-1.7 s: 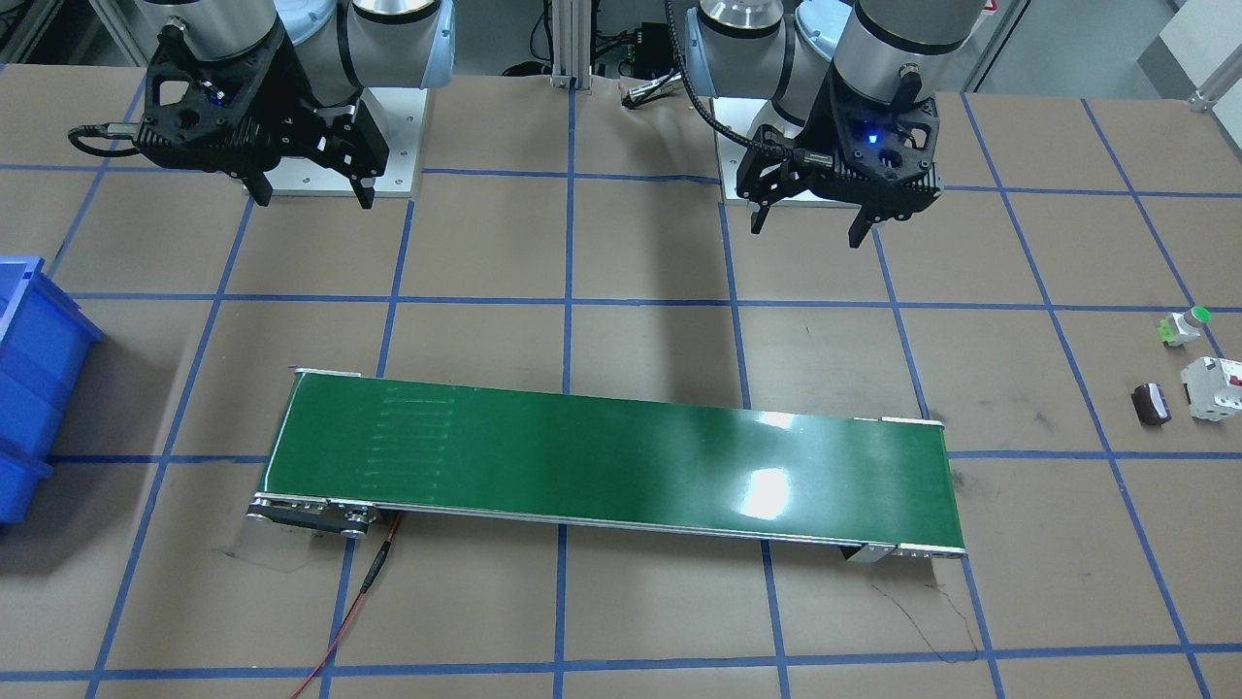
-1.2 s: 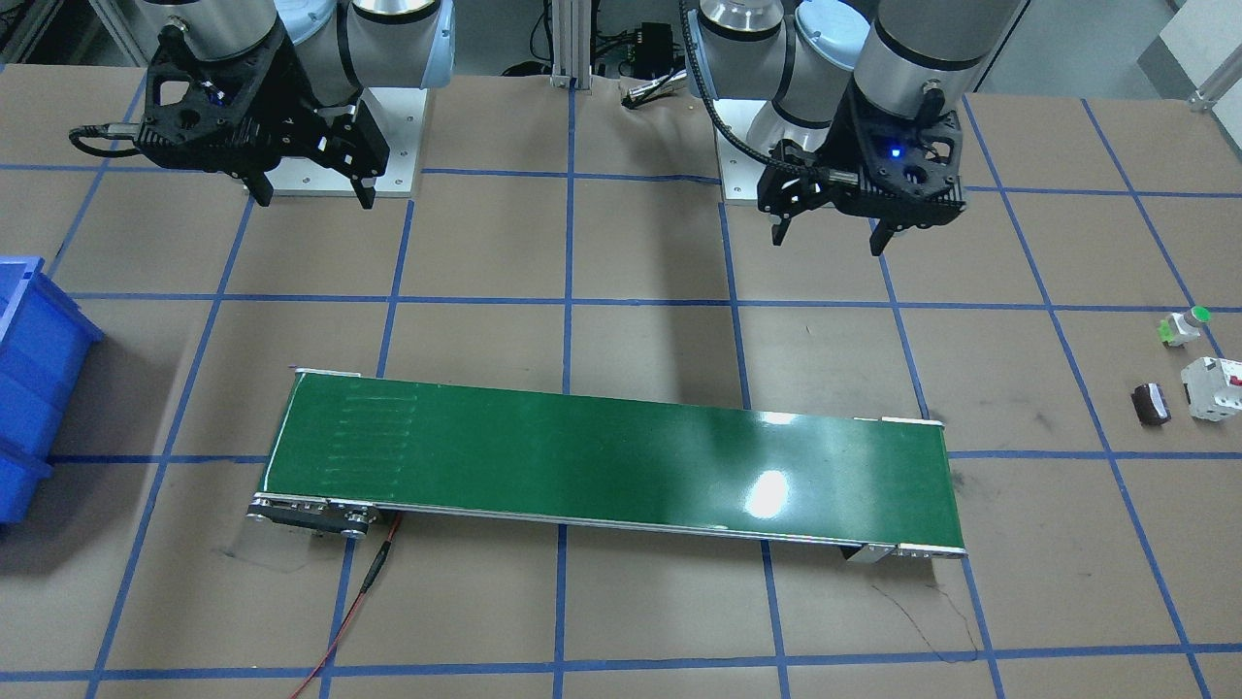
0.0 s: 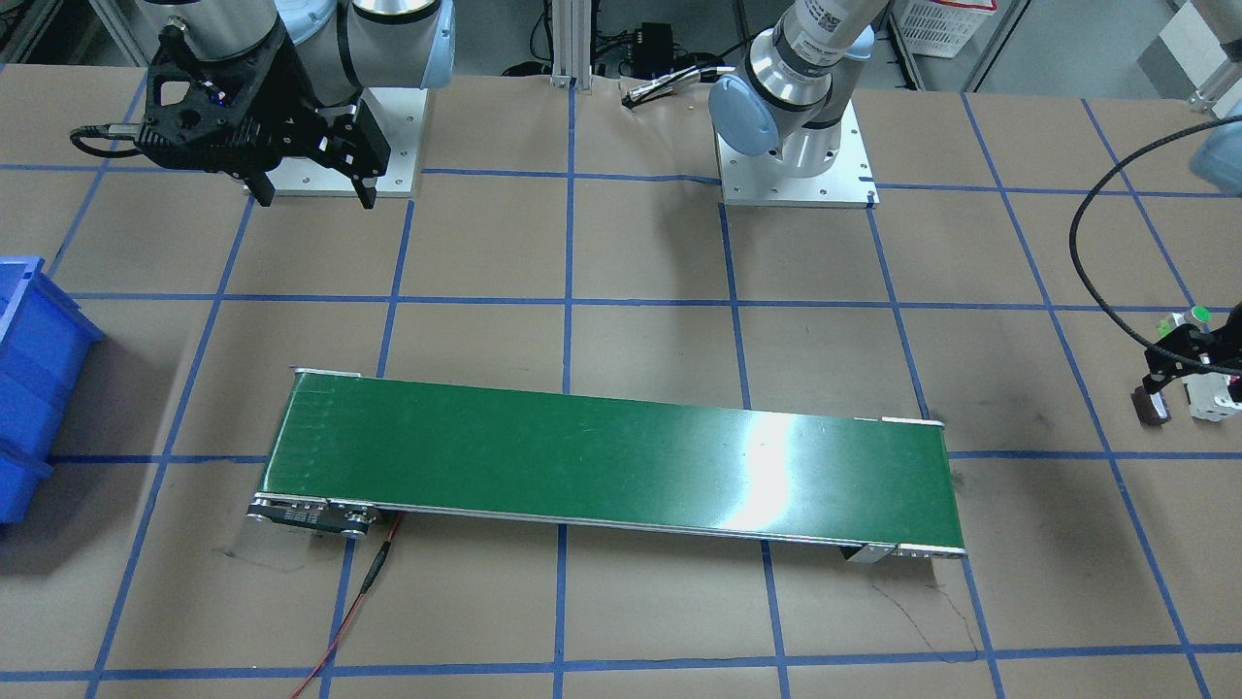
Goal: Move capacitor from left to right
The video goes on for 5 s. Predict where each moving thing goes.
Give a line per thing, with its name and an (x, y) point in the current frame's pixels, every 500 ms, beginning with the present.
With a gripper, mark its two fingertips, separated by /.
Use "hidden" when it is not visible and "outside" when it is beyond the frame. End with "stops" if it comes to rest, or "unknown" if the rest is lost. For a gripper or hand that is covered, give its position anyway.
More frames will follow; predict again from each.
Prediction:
small black cylindrical capacitor: (1151, 404) (1151, 404) (1151, 404) (1151, 404) (1151, 404) (1154, 403) (1161, 402) (1167, 400) (1120, 417) (1031, 432) (924, 443)
robot's left gripper: (1226, 395)/(1148, 389) (1208, 429)/(1134, 416) (1213, 418)/(1142, 409) (1201, 410)/(1135, 404) (1191, 410)/(1128, 406) (1176, 413)/(1124, 409) (1159, 415)/(1137, 413) (1176, 408)/(1153, 407) (1154, 421)/(1126, 418) (1015, 459)/(985, 450) (908, 458)/(880, 451)

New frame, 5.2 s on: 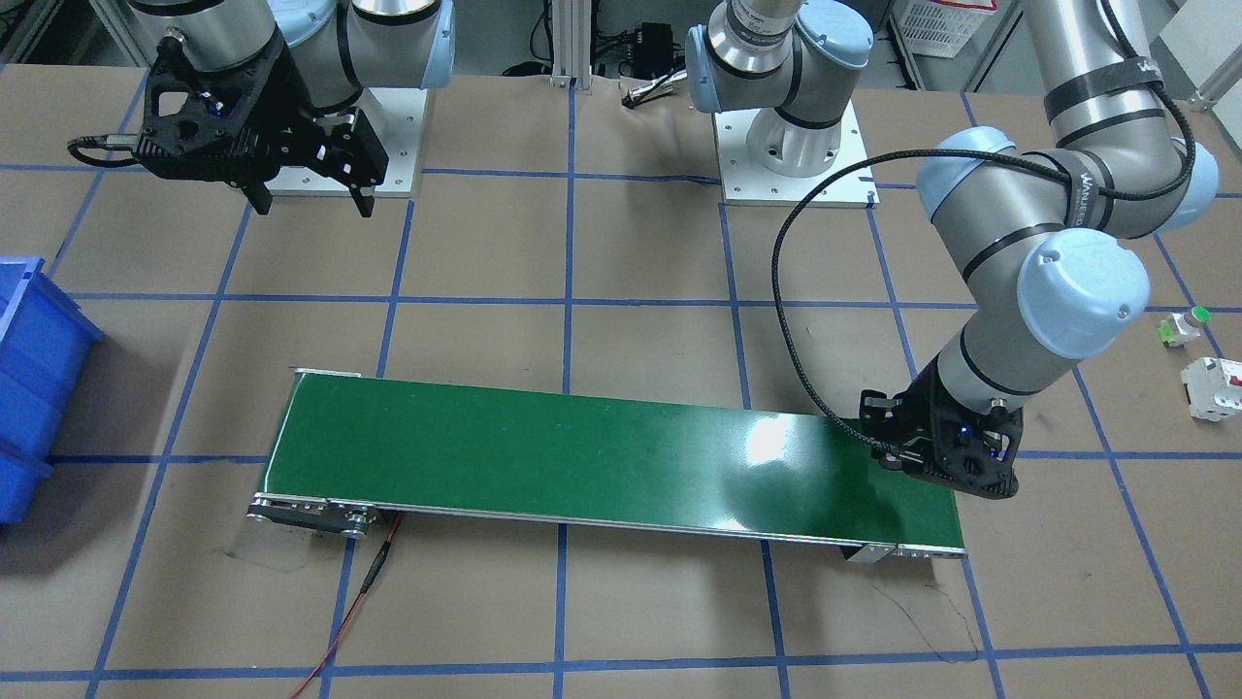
small black cylindrical capacitor: (887, 447) (880, 457) (873, 468) (854, 485) (819, 487) (781, 484) (745, 481) (708, 477) (670, 473) (639, 471) (616, 469)
robot's left gripper: (899, 461)/(871, 454) (885, 472)/(859, 467) (884, 475)/(858, 473) (925, 515)/(859, 512) (916, 428)/(834, 426) (902, 269)/(810, 268) (904, 212)/(806, 208) (913, 256)/(813, 253) stops
robot's right gripper: (367, 217)/(273, 214) (368, 254)/(273, 256) (381, 305)/(291, 307) (378, 327)/(287, 331) (373, 344)/(284, 348) (374, 362)/(286, 365) (378, 381)/(293, 386) (386, 405)/(306, 413) (403, 422)/(328, 432) stops

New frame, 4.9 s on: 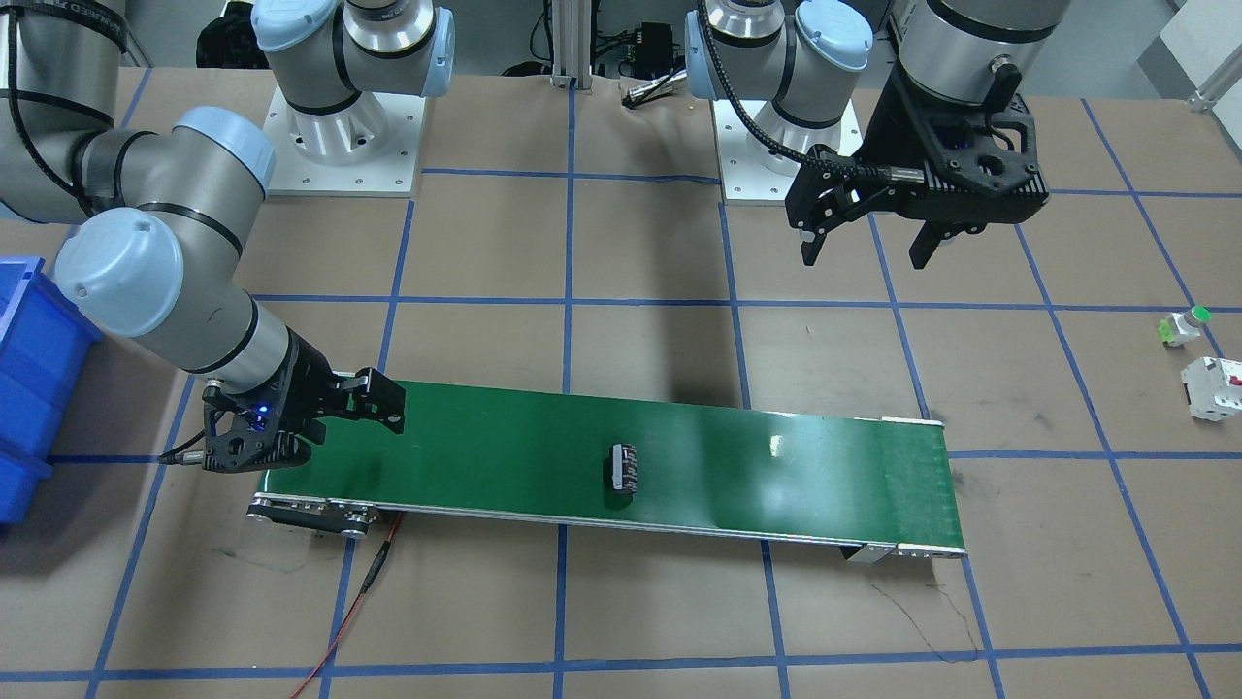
small black cylindrical capacitor: (623, 470) (576, 466) (529, 462) (497, 460) (455, 456) (415, 453) (348, 452) (222, 450) (111, 449) hidden hidden
robot's right gripper: (400, 427)/(327, 437) (400, 427)/(328, 436) (402, 429)/(331, 436) (407, 429)/(338, 433) (426, 428)/(359, 429) (431, 432)/(366, 432) (409, 436)/(357, 435) (351, 443)/(323, 442) (109, 426)/(74, 427) outside outside

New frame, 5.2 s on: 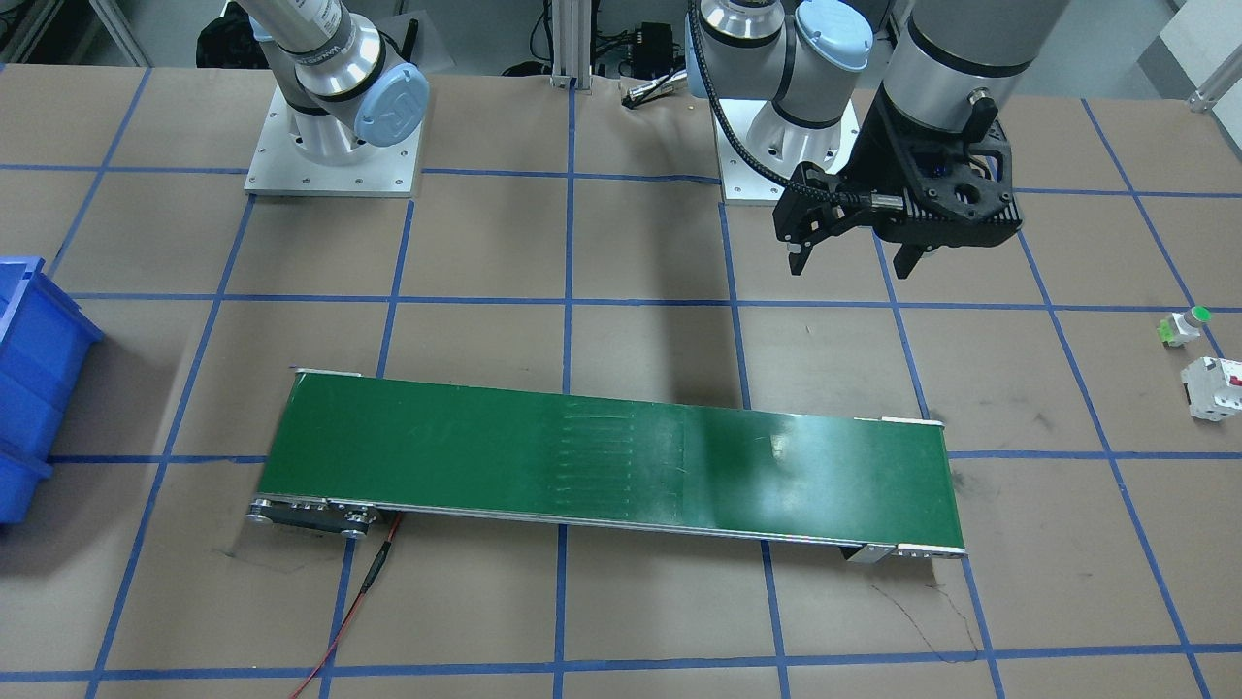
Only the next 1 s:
robot's right gripper: outside outside (153, 267)/(46, 278)

